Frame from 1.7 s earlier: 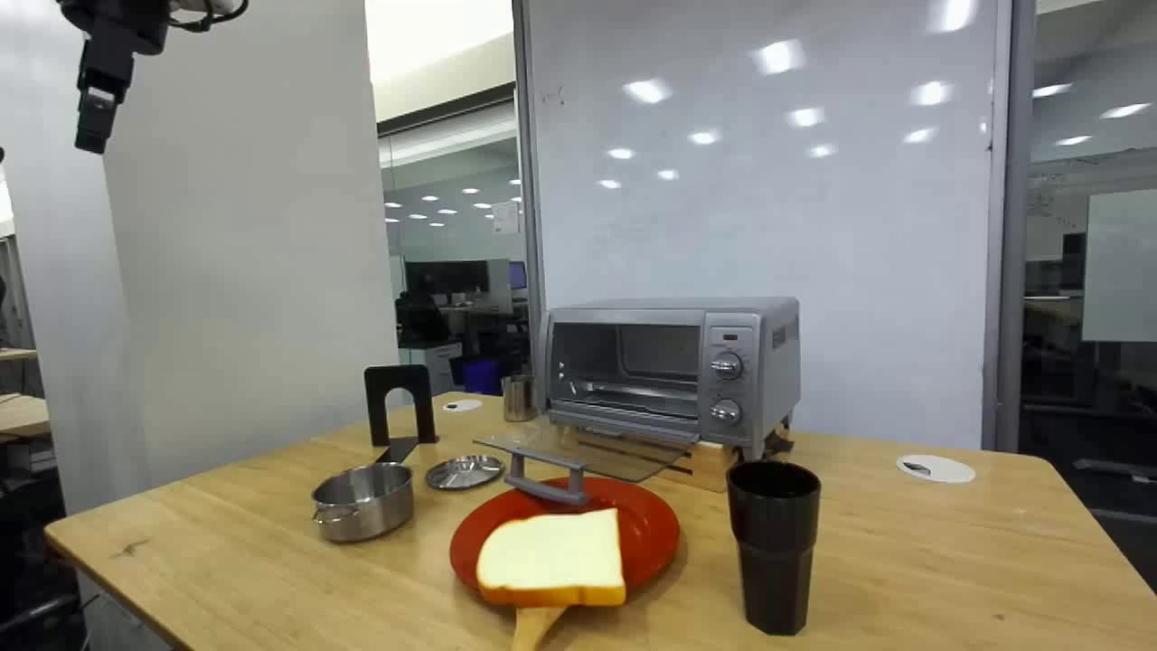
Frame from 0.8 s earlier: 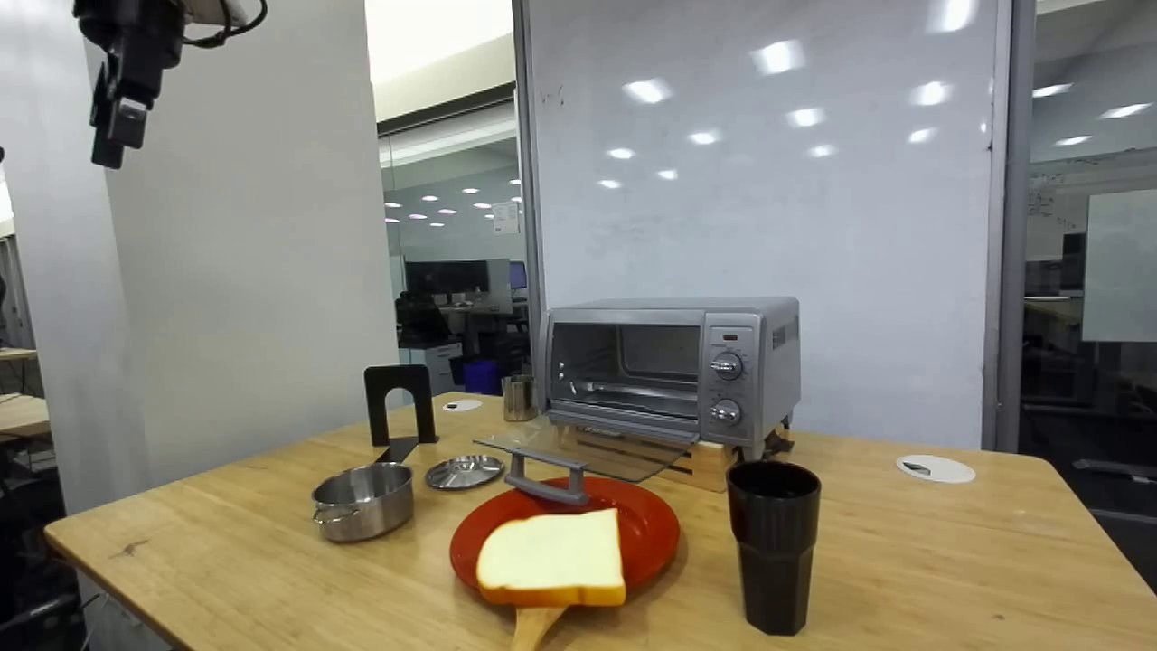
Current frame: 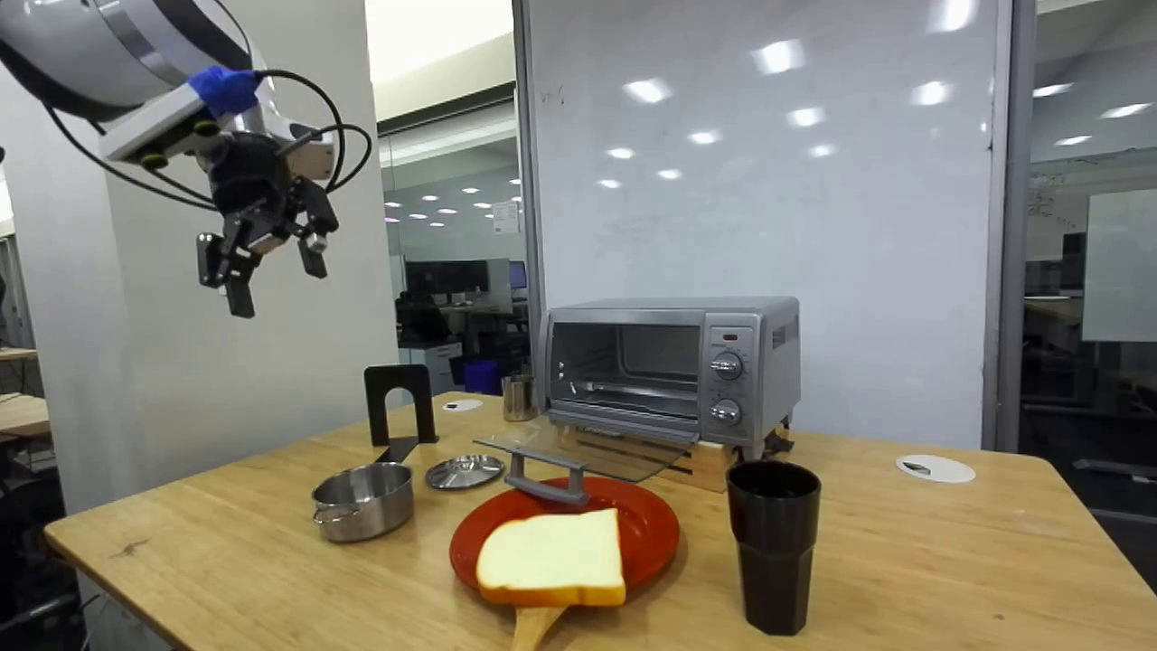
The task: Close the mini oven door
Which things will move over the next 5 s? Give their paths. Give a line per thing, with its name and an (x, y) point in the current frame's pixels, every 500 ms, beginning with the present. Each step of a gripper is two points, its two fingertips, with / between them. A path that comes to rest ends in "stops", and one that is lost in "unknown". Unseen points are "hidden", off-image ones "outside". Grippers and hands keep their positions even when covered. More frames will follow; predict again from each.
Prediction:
gripper: (315, 277)/(246, 315) (403, 310)/(340, 369) (452, 282)/(425, 348) (458, 282)/(435, 350) (457, 285)/(435, 353) (461, 341)/(439, 408) (481, 368)/(459, 431) (502, 392)/(479, 452) (501, 403)/(481, 462) (505, 402)/(489, 461) (522, 394)/(509, 451)

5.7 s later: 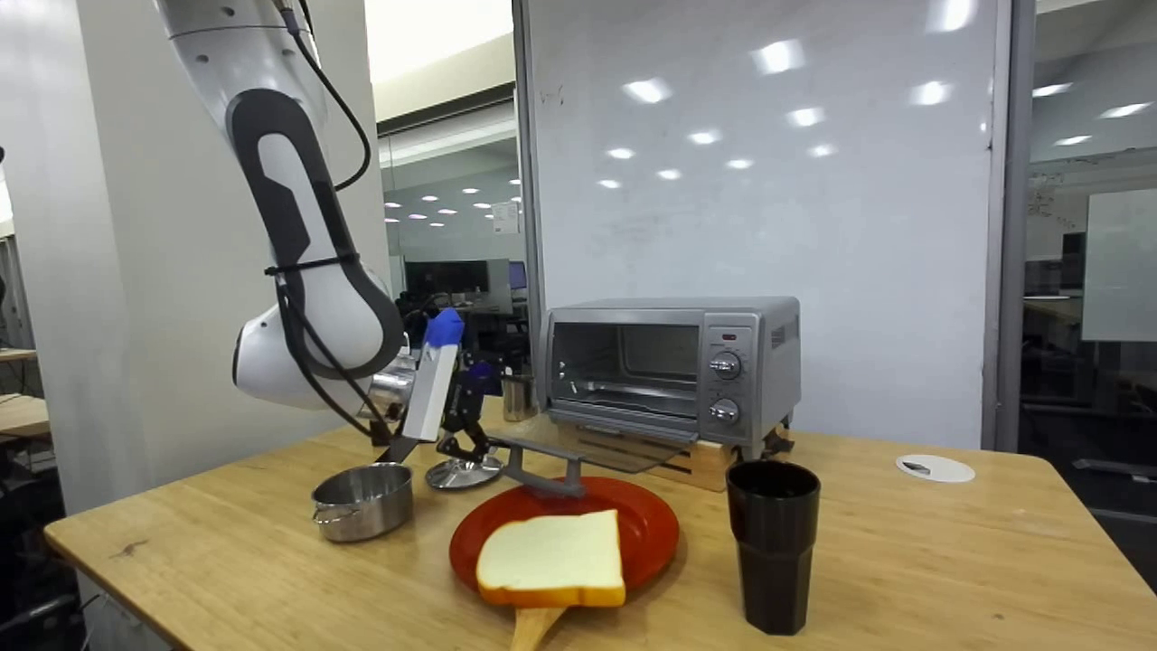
glass mini oven door with gray handle: (584, 447) (591, 424) (599, 401) (607, 382) (616, 371) (622, 367) stops
gripper: (519, 385)/(509, 442) (507, 356)/(499, 413) (510, 327)/(505, 384) (546, 285)/(545, 340) (556, 271)/(557, 326) (561, 261)/(562, 315) (572, 259)/(575, 312) (573, 259)/(577, 311) (569, 266)/(571, 318) (539, 277)/(536, 330) (504, 287)/(491, 346)

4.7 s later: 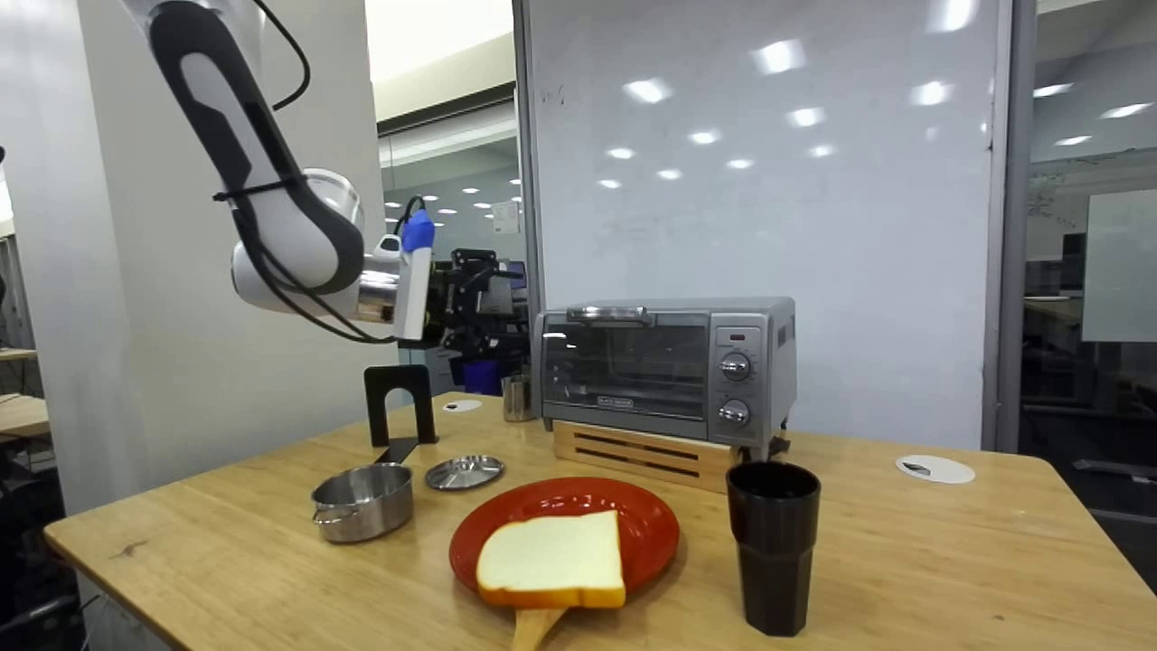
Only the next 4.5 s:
gripper: (518, 280)/(512, 335) (504, 293)/(484, 357) (525, 329)/(495, 396) (492, 349)/(463, 410) (476, 286)/(457, 362) (493, 344)/(465, 397) (505, 373)/(470, 391) (456, 387)/(412, 385) (401, 352)/(348, 349) (428, 259)/(371, 269)

